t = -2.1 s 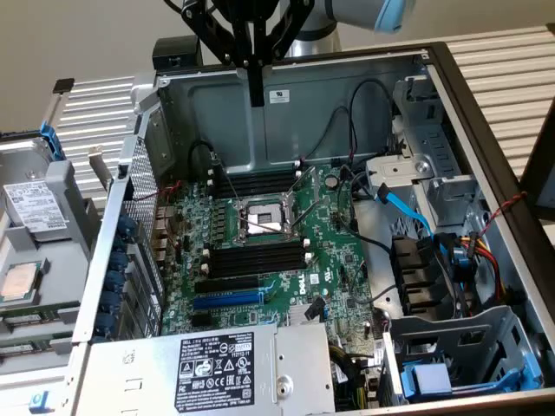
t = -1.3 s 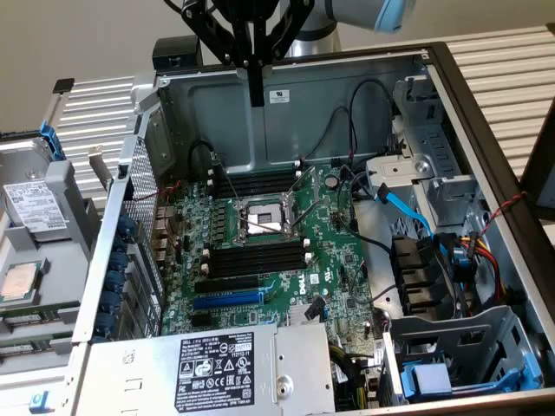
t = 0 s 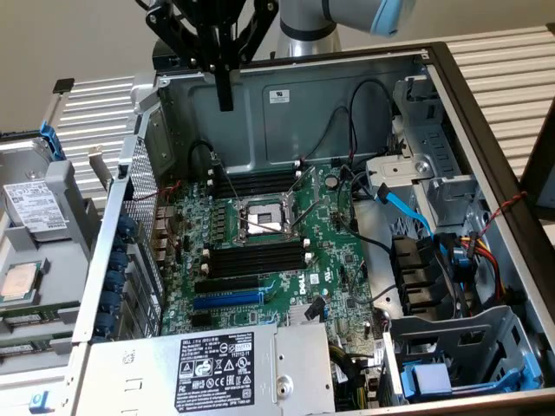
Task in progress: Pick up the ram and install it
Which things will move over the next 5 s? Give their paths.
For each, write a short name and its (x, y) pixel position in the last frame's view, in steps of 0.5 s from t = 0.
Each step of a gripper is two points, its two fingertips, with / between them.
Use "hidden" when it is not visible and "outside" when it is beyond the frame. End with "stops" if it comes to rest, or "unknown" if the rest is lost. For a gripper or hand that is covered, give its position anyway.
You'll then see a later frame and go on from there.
black two-finger gripper: (224, 111)/(231, 110) (203, 114)/(210, 113) (182, 118)/(189, 117) (161, 122)/(168, 121) (140, 125)/(147, 124) (119, 129)/(126, 128) (97, 133)/(104, 132) (75, 137)/(82, 136) (53, 142)/(60, 141) (32, 147)/(38, 146) (10, 152)/(17, 151)

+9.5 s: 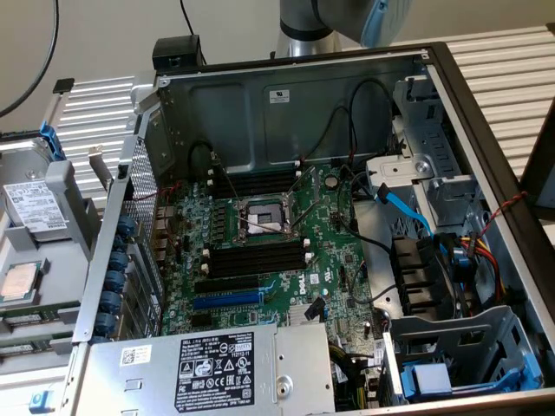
black two-finger gripper: outside outside outside (0, 292)/(0, 289) (0, 299)/(3, 296) (0, 307)/(6, 303) (0, 311)/(11, 307) (0, 314)/(17, 309) (0, 316)/(18, 311) (0, 319)/(17, 314) (0, 322)/(14, 317)

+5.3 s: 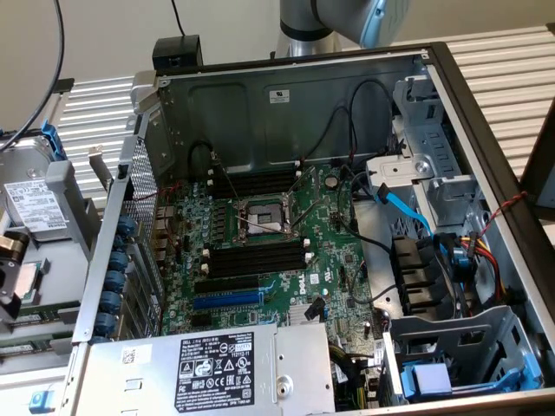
black two-finger gripper: (0, 324)/(13, 319) (0, 328)/(12, 322) (0, 331)/(11, 326) (0, 334)/(14, 329) (0, 336)/(16, 330) (0, 336)/(18, 331) (0, 337)/(19, 331) (0, 337)/(21, 331) stops

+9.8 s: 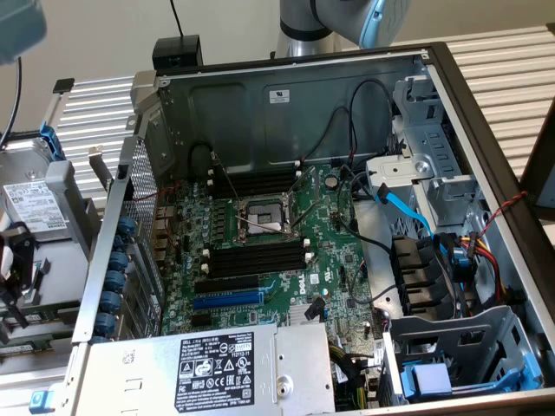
black two-finger gripper: (3, 344)/(24, 327) (5, 345)/(24, 327) (7, 346)/(24, 327) (8, 347)/(23, 328) (9, 348)/(23, 328) (10, 348)/(24, 328) (11, 348)/(24, 328) (13, 348)/(25, 327) (15, 348)/(26, 327) (19, 347)/(28, 326) (22, 346)/(30, 325)

